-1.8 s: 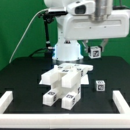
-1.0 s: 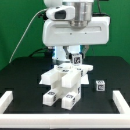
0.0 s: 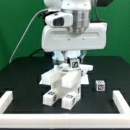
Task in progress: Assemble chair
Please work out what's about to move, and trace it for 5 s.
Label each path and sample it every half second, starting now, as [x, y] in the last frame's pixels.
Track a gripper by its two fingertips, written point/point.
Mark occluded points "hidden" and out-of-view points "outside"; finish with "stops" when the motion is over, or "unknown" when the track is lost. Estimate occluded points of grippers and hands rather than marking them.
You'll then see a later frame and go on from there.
gripper: [69, 63]/[77, 62] [71, 63]/[80, 62] [69, 65]/[78, 65] [66, 66]/[81, 65] [64, 66]/[83, 64] [62, 64]/[82, 62] [65, 66]/[84, 65] [70, 66]/[79, 65] [70, 66]/[79, 65] [70, 66]/[79, 66] [72, 65]/[79, 66]

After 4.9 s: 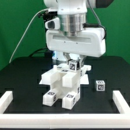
white cube nut with markers: [74, 66] [75, 66] [75, 66] [76, 66] [75, 66] [75, 66] [76, 66] stops
gripper: [71, 65]/[79, 66] [74, 64]/[78, 67] [67, 64]/[82, 67] [64, 66]/[84, 65] [69, 66]/[80, 66] [71, 66]/[79, 66] [72, 66]/[76, 67] [68, 66]/[85, 67] [67, 68]/[87, 66] [72, 67]/[81, 67] [73, 67]/[80, 68]

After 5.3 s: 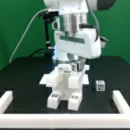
white cube nut with markers: [77, 67] [77, 67] [77, 67] [77, 67] [78, 67] [79, 67] [79, 68] stops
gripper: [74, 66]/[80, 68] [68, 66]/[86, 67] [68, 68]/[87, 66] [69, 69]/[84, 68] [73, 69]/[82, 69] [74, 69]/[80, 70] [73, 68]/[83, 71] [70, 69]/[90, 68] [71, 68]/[89, 66] [74, 68]/[85, 67] [76, 68]/[84, 68]

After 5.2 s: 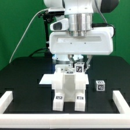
gripper: [76, 67]/[85, 68] [79, 67]/[85, 68] [81, 67]/[84, 69] [76, 67]/[89, 69] [73, 68]/[93, 68] [76, 69]/[88, 68] [77, 69]/[86, 69] [78, 69]/[86, 69] [73, 68]/[91, 69] [74, 64]/[93, 64] [77, 62]/[96, 62]

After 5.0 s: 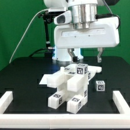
gripper: [77, 62]/[96, 62] [83, 57]/[103, 57] [85, 56]/[104, 56] [97, 53]/[115, 54] [97, 53]/[113, 55] [106, 59]/[117, 60] [104, 61]/[112, 64] [106, 68]/[113, 72] [106, 69]/[113, 74] [106, 75]/[112, 81] [106, 78]/[112, 84]

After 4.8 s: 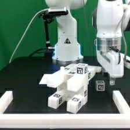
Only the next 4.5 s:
white cube nut with markers: [100, 86] [100, 86] [100, 86] [102, 84] [104, 83] [106, 79] [107, 64] [96, 52] [96, 51] [87, 45]
gripper: [106, 77]/[112, 83] [104, 79]/[110, 86] [102, 81]/[107, 88] [102, 83]/[106, 88] [103, 84]/[105, 87] [109, 80]/[112, 83] [111, 62]/[114, 64] [98, 50]/[102, 51] [98, 50]/[102, 51] [87, 44]/[92, 45]

